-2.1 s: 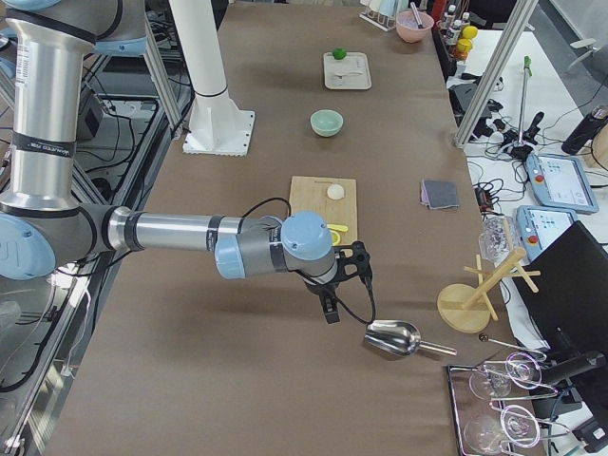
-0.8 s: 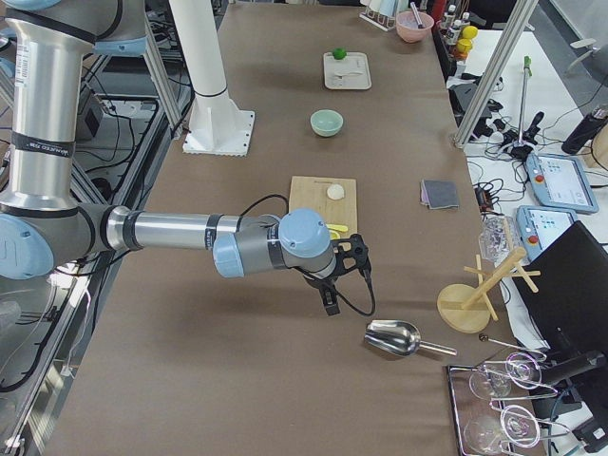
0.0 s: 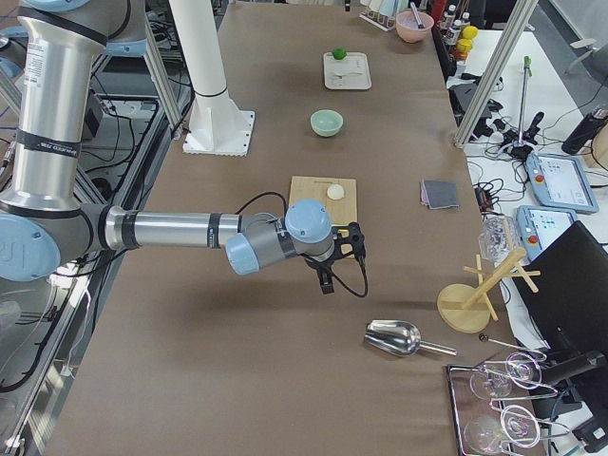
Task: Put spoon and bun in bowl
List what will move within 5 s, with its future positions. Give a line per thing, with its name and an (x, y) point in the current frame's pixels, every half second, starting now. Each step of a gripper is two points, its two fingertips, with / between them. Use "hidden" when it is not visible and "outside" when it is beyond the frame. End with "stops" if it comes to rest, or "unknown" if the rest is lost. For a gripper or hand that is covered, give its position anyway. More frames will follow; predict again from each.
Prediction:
white spoon: (349, 74) (349, 74) (349, 74) (349, 74) (349, 74) (349, 74) (348, 76) (342, 96) (336, 116) stops
left gripper: (328, 294)/(327, 286) (334, 269)/(334, 262) (339, 251)/(338, 244) (340, 246)/(339, 239) (341, 241)/(340, 234) (343, 235)/(342, 228) (346, 229)/(345, 222) (347, 222)/(345, 216) (348, 216)/(346, 209) (343, 207)/(342, 201) (337, 198)/(336, 192)
right gripper: (348, 11)/(348, 9) (352, 42)/(352, 39) (355, 65)/(355, 61) (353, 71)/(353, 67) (351, 76)/(351, 72) (353, 77)/(353, 74) (355, 79)/(355, 75) (346, 95)/(346, 92) (338, 112)/(338, 108) stops

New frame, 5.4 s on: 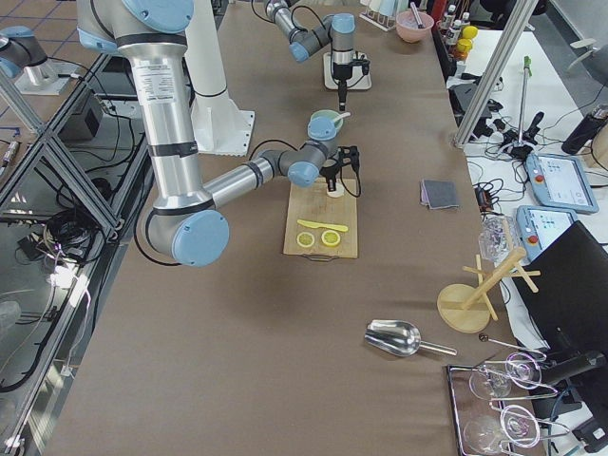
round white bun: (335, 191) (329, 163) (322, 134) (316, 111) (317, 112) (319, 116) (320, 120) stops
left gripper: (333, 192)/(333, 185) (325, 163)/(326, 157) (318, 135)/(320, 129) (313, 111)/(315, 107) (314, 114)/(316, 109) (332, 146)/(333, 141) (350, 179)/(349, 174) (368, 212)/(366, 206) (365, 245)/(363, 239) (360, 273)/(358, 266) (350, 281)/(349, 275)
right gripper: (342, 112)/(342, 108) (347, 90)/(347, 86) (352, 68)/(352, 65) (356, 50)/(356, 46) (355, 49)/(355, 46) outside outside outside outside outside outside

